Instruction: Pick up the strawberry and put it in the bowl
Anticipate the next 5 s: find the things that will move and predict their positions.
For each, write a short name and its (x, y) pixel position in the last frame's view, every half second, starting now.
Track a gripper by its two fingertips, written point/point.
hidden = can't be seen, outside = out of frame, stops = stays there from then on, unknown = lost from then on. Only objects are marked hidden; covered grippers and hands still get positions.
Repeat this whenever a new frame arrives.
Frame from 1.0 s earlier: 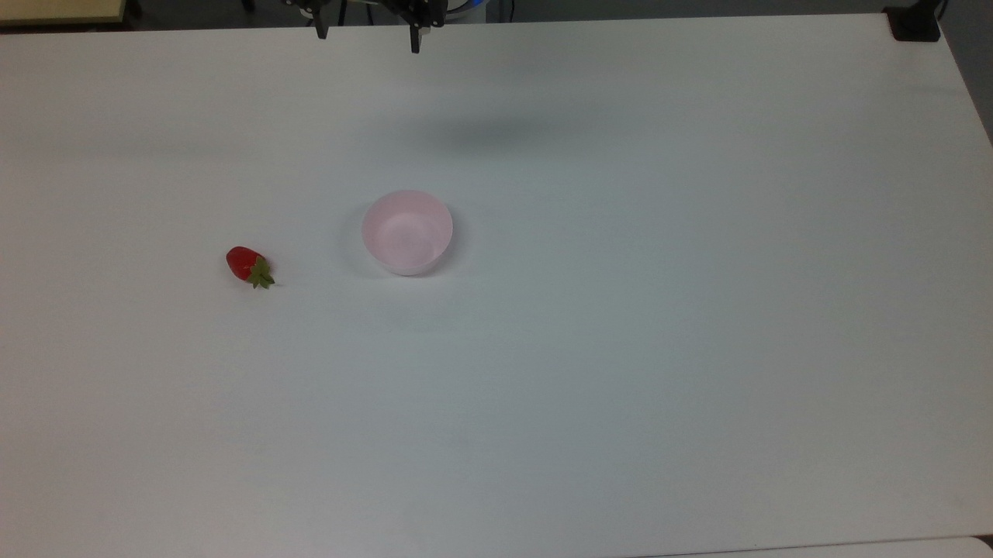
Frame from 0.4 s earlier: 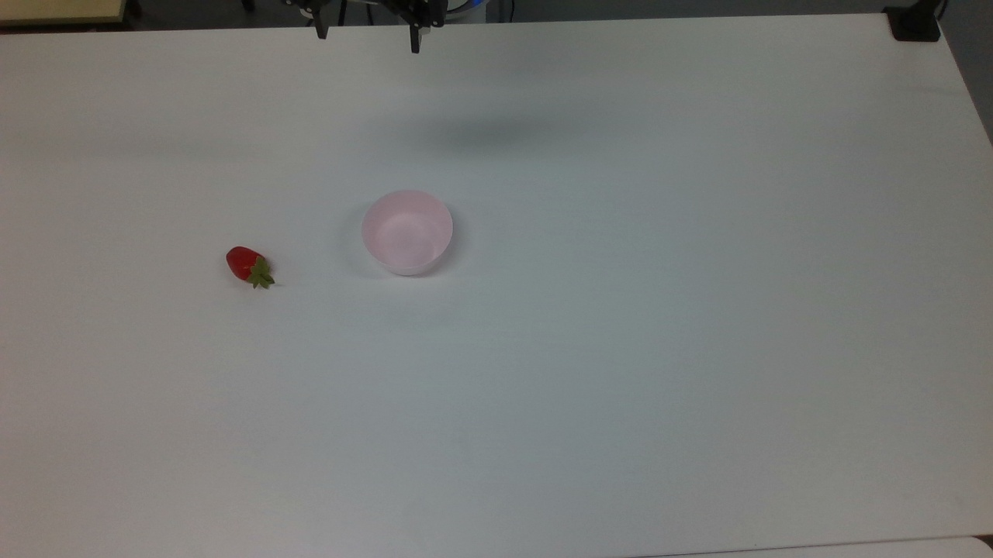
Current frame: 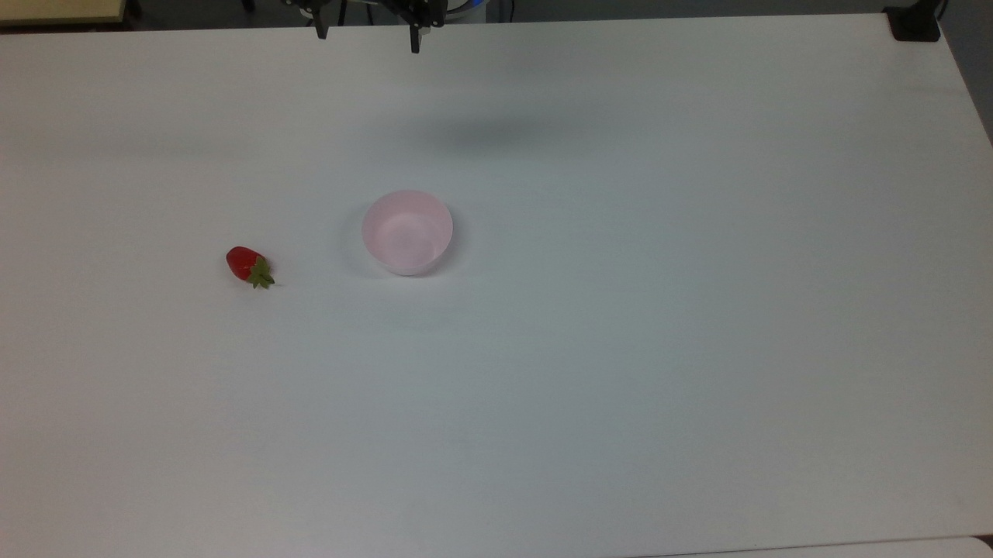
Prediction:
red strawberry: (250, 267) (250, 267) (250, 267) (250, 267) (250, 267) (250, 267) (250, 266) (251, 261) (316, 236) (405, 225) (425, 229)
gripper: (329, 34)/(412, 48) (329, 34)/(412, 48) (329, 34)/(412, 48) (323, 48)/(406, 59) (230, 121)/(314, 126) (179, 211)/(255, 195) (212, 272)/(274, 254) (234, 278)/(266, 268) (299, 247)/(335, 240) (385, 232)/(420, 226) (370, 202)/(440, 195)

